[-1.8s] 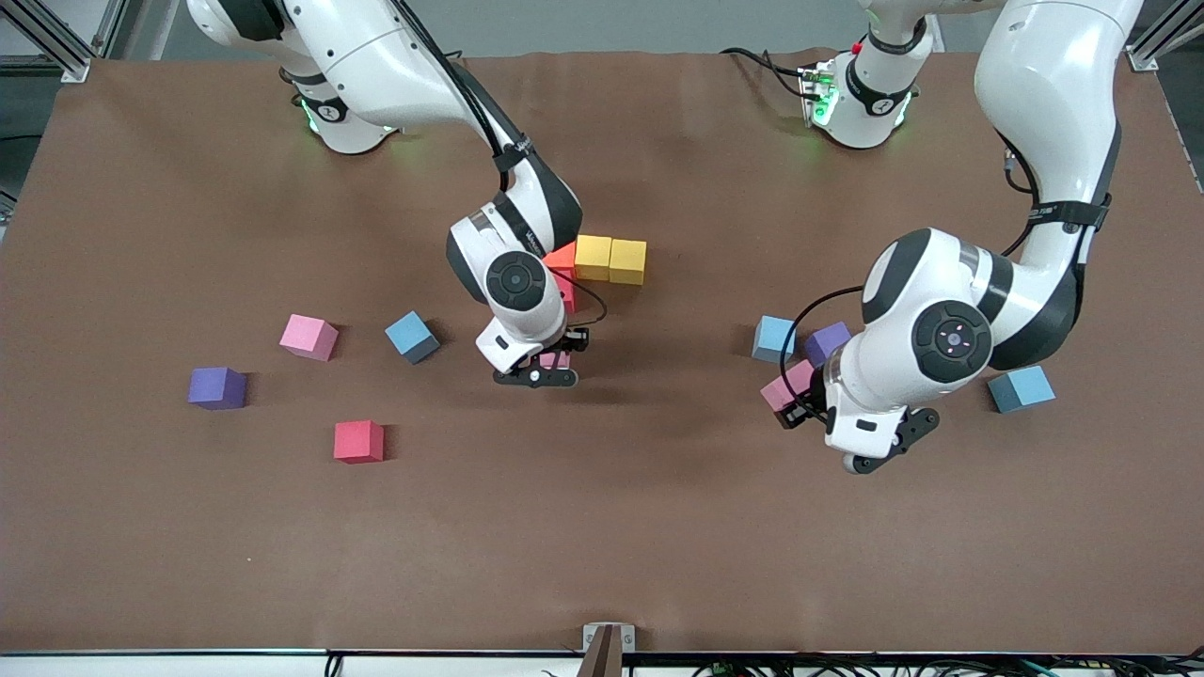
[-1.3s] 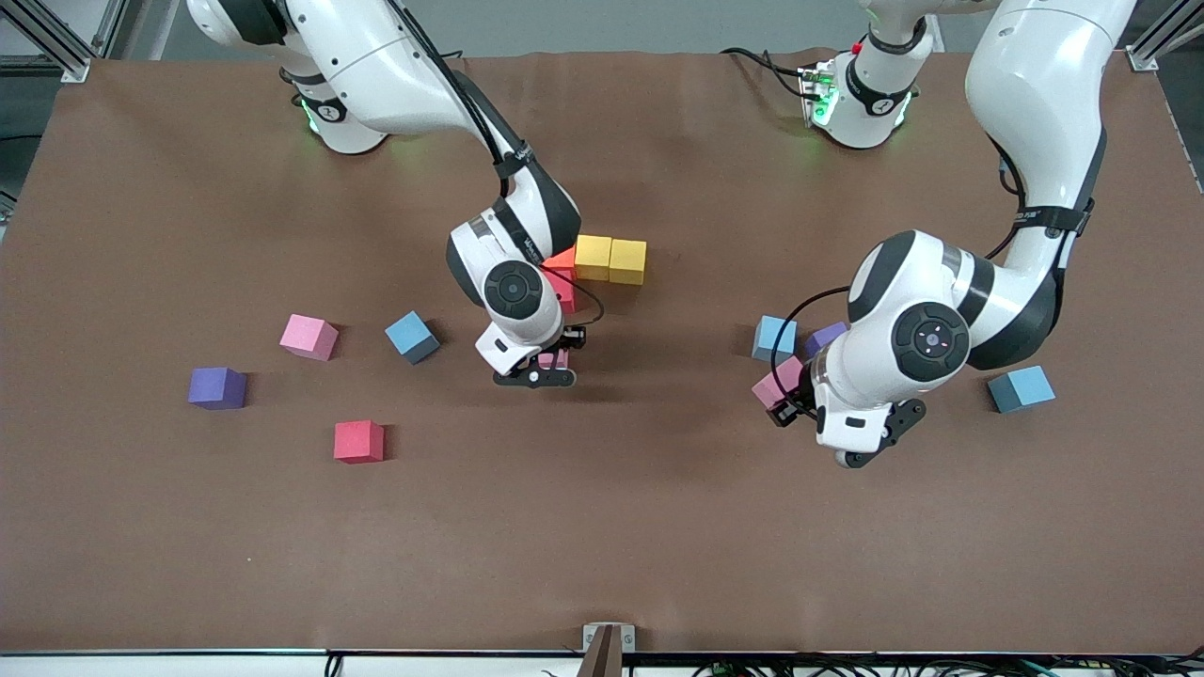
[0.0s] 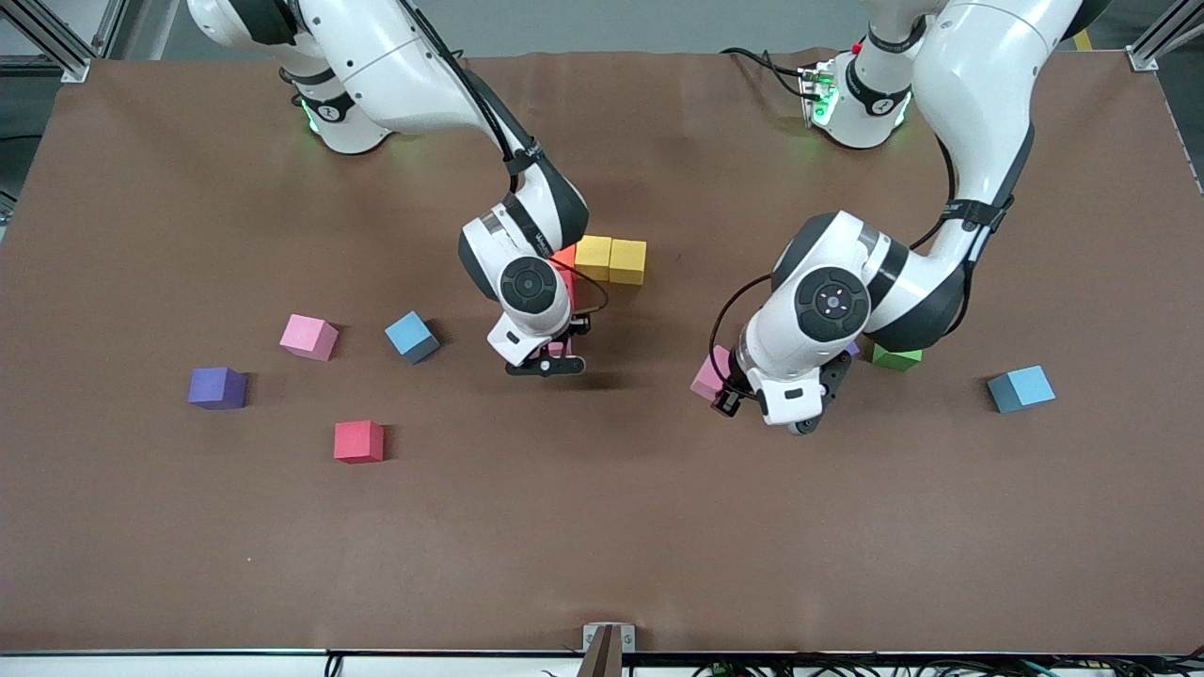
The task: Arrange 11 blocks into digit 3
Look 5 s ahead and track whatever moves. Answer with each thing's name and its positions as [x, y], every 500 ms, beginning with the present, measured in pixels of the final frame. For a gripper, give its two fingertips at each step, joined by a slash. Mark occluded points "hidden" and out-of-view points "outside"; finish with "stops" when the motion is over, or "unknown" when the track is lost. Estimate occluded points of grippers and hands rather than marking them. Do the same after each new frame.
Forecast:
pink cube: [715, 376] [704, 367] [693, 365] [681, 363] [670, 361] [660, 359] [653, 355] [645, 350] [629, 340] [610, 334] [602, 331]
robot's left gripper: [722, 398]/[738, 371] [709, 386]/[725, 360] [701, 381]/[714, 353] [698, 381]/[708, 353] [689, 383]/[695, 355] [673, 376]/[673, 347] [665, 369]/[663, 341] [655, 363]/[655, 335] [639, 353]/[639, 327] [617, 347]/[617, 320] [609, 345]/[609, 319]
robot's right gripper: [539, 334]/[567, 333] [539, 333]/[566, 332] [539, 331]/[567, 329] [539, 327]/[567, 326] [540, 326]/[568, 324] [540, 325]/[568, 324] [540, 325]/[568, 324] [530, 321]/[575, 320] [515, 322]/[567, 321] [424, 361]/[476, 375] [380, 367]/[429, 386]

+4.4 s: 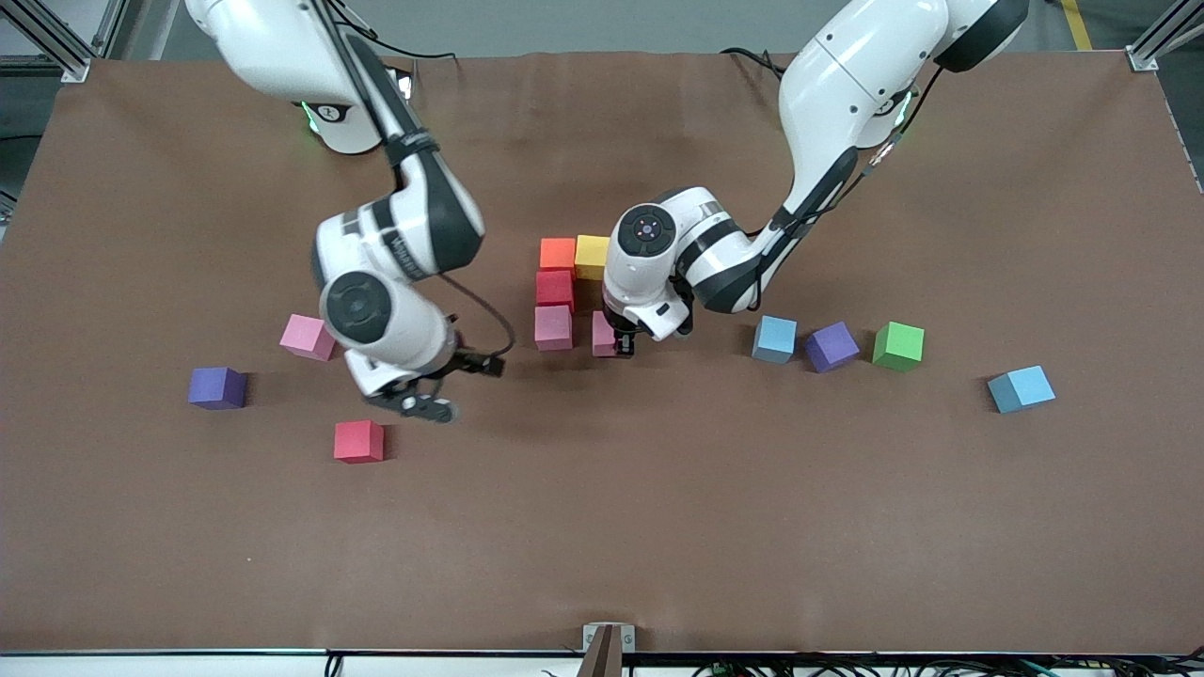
red cube: [359, 442] [359, 442] [359, 442] [359, 442] [359, 442] [359, 442] [359, 442] [361, 442] [364, 442] [412, 433] [466, 419]
light blue cube: [773, 338] [773, 338] [773, 338] hidden hidden hidden [773, 338] [773, 338] [773, 338] [764, 345] [737, 351]
robot's left gripper: [619, 347]/[619, 321] [611, 345]/[611, 319] [602, 343]/[603, 317] [599, 363]/[606, 319] [658, 377]/[674, 328] [785, 406]/[801, 355] [828, 388]/[835, 337] [800, 363]/[805, 316] [784, 356]/[788, 309] [772, 354]/[776, 320] [716, 374]/[720, 347]
robot's right gripper: [437, 357]/[490, 369] [381, 365]/[429, 384] [359, 387]/[406, 406] [325, 444]/[377, 444] [309, 452]/[361, 450] [313, 463]/[366, 459] [326, 458]/[378, 452] [331, 455]/[382, 449] [348, 454]/[379, 450] [384, 451]/[414, 448] [475, 414]/[506, 414]

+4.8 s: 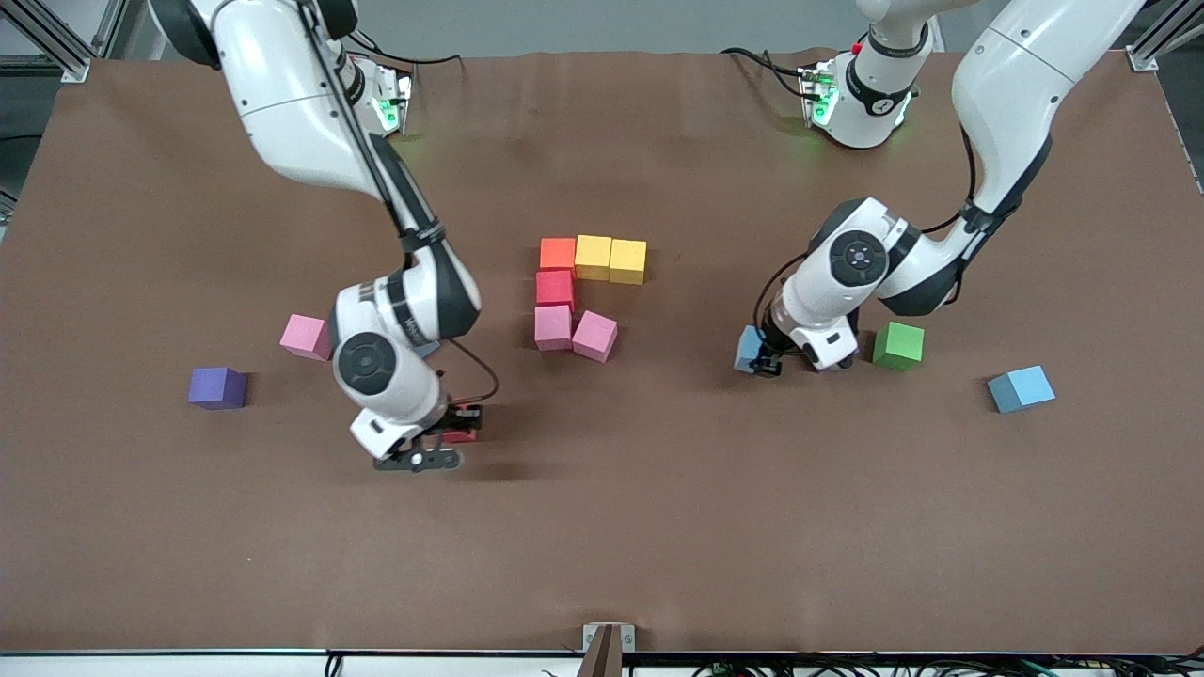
red cube: [453, 425] [482, 412] [510, 399] [529, 389] [535, 385] [542, 381] [547, 378] stops
light blue cube: [756, 350] [711, 352] [665, 354] [637, 353] [635, 346] [633, 339] stops
robot's left gripper: [753, 365]/[757, 338] [671, 388]/[675, 361] [640, 380]/[644, 353] [633, 362]/[633, 336] [631, 357]/[630, 330] [633, 350]/[632, 323] stops
robot's right gripper: [438, 430]/[469, 429] [504, 398]/[534, 398] [513, 393]/[542, 393] [512, 393]/[542, 392] [514, 392]/[543, 392] [527, 384]/[556, 383] [533, 380]/[562, 378] stops

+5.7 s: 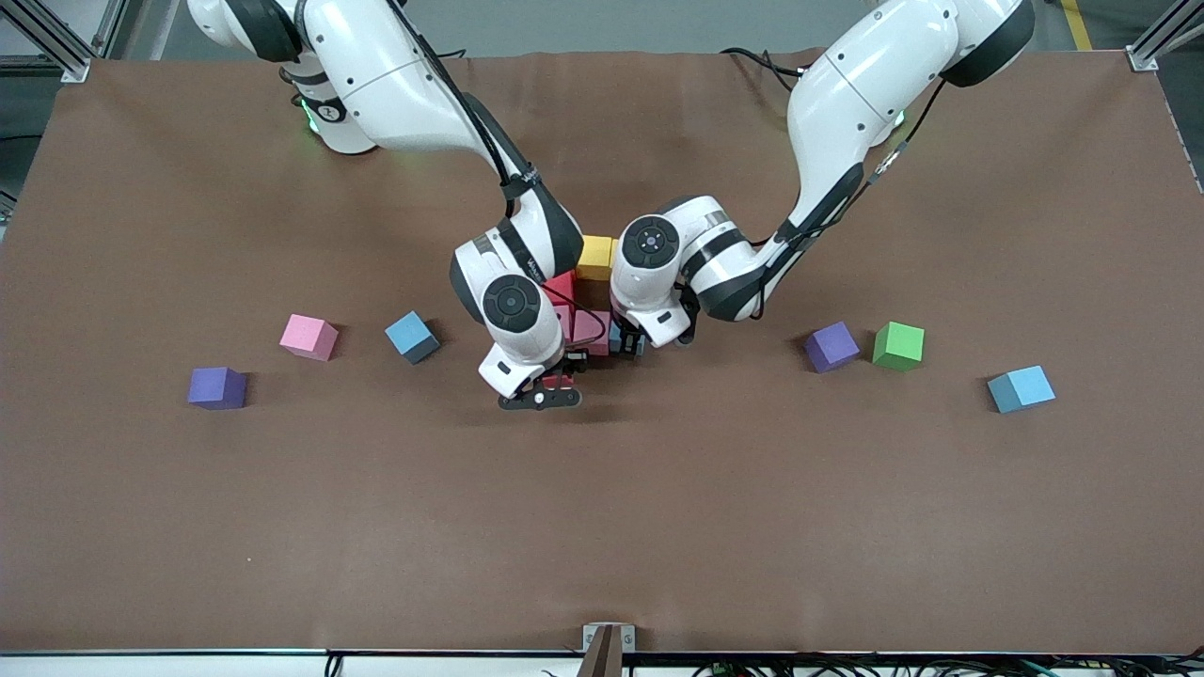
purple cube: [831, 346] [831, 346] [831, 346] [831, 346] hidden [831, 346] [831, 346] [831, 346] [831, 354] [848, 367] [913, 392]
robot's left gripper: [626, 348]/[631, 314] [620, 356]/[627, 311] [624, 363]/[633, 315] [664, 392]/[684, 345] [738, 425]/[769, 382] [812, 406]/[854, 372] [837, 371]/[879, 345] [828, 365]/[870, 344] [815, 358]/[849, 342] [832, 381]/[859, 369] [898, 420]/[930, 405]
robot's right gripper: [539, 375]/[568, 373] [536, 375]/[571, 372] [530, 376]/[580, 373] [471, 391]/[526, 394] [357, 404]/[408, 419] [248, 380]/[296, 394] [255, 347]/[303, 359] [266, 339]/[314, 350] [269, 340]/[316, 350] [275, 337]/[320, 346] [289, 336]/[321, 343]

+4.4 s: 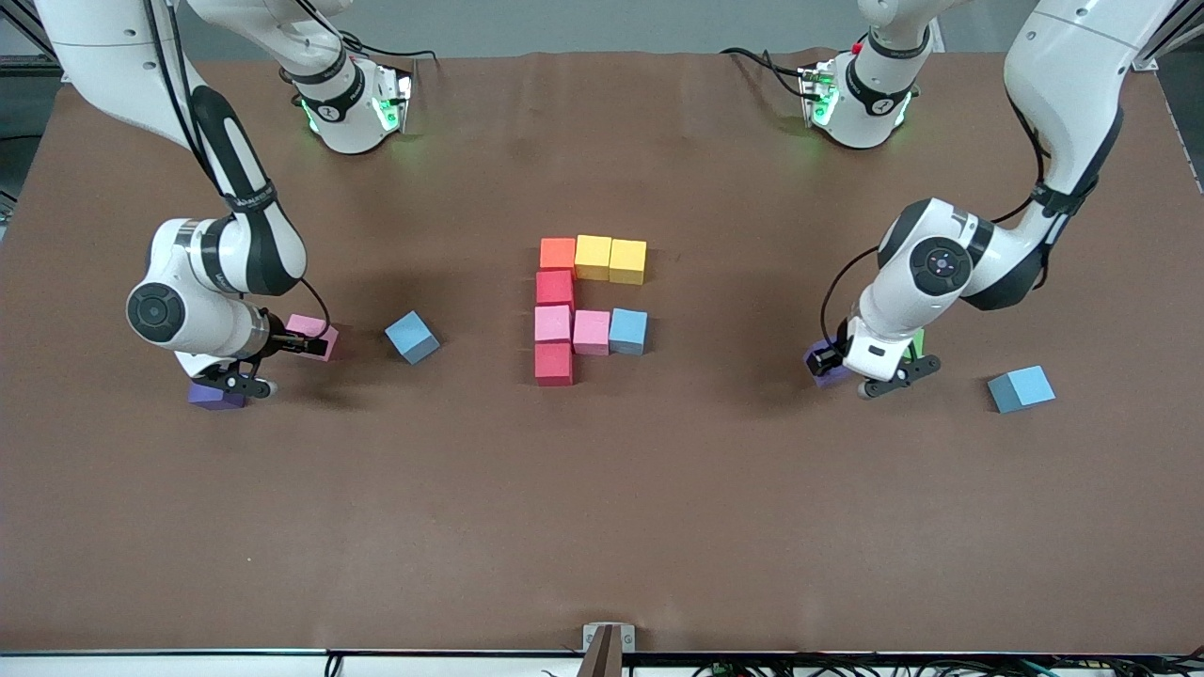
pink cube: [308, 337] [308, 348] [307, 359] [369, 385] [435, 411] [491, 425] [529, 416] [546, 413] [547, 413] stops
purple cube: [831, 361] [897, 386] [962, 411] [976, 401] [988, 389] [993, 376] [988, 359] [976, 350] [967, 348] stops
robot's left gripper: [820, 370]/[846, 358] [879, 414]/[909, 399] [938, 423]/[975, 409] [985, 415]/[1027, 405] [970, 405]/[1011, 394] [973, 384]/[1015, 371] [969, 366]/[1012, 353] [947, 360]/[989, 348] stops
robot's right gripper: [273, 338]/[319, 348] [284, 335]/[323, 343] [289, 349]/[317, 355] [329, 411]/[361, 410] [430, 421]/[462, 412] [476, 424]/[508, 419] [511, 412]/[542, 411] [526, 411]/[557, 410] [530, 411]/[561, 411] stops

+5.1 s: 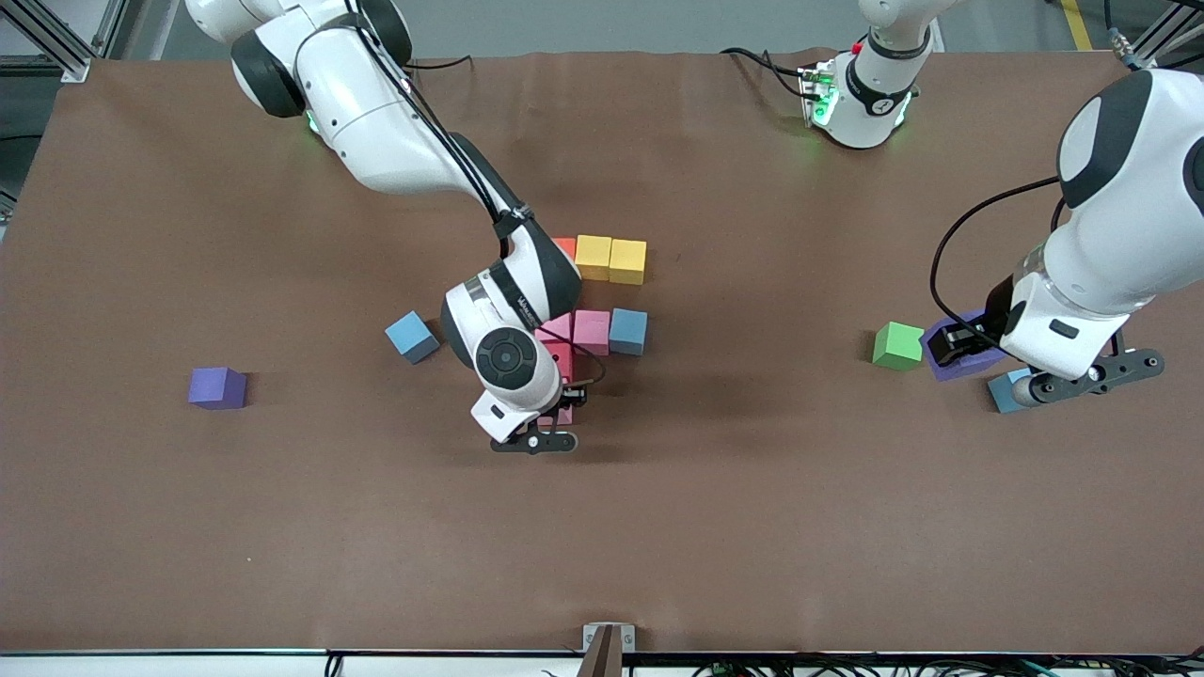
purple cube: [959, 348] [959, 348] [965, 348] [961, 348] [961, 349] [952, 351] [859, 366] [764, 388] [697, 395] [640, 401] [614, 400]
robot's left gripper: [940, 359]/[982, 348] [937, 359]/[979, 348] [943, 359]/[985, 348] [942, 359]/[983, 348] [940, 362]/[982, 350] [937, 363]/[979, 351] [849, 379]/[883, 362] [758, 405]/[782, 382] [691, 414]/[708, 387] [640, 420]/[645, 390] [614, 419]/[615, 389]
robot's right gripper: [535, 405]/[565, 404] [538, 403]/[568, 402] [538, 401]/[568, 400] [538, 401]/[568, 400] [539, 399]/[569, 398] [538, 398]/[568, 397] [528, 397]/[579, 395] [528, 399]/[581, 396] [450, 407]/[510, 411] [210, 369]/[276, 388] [45, 323]/[121, 333]

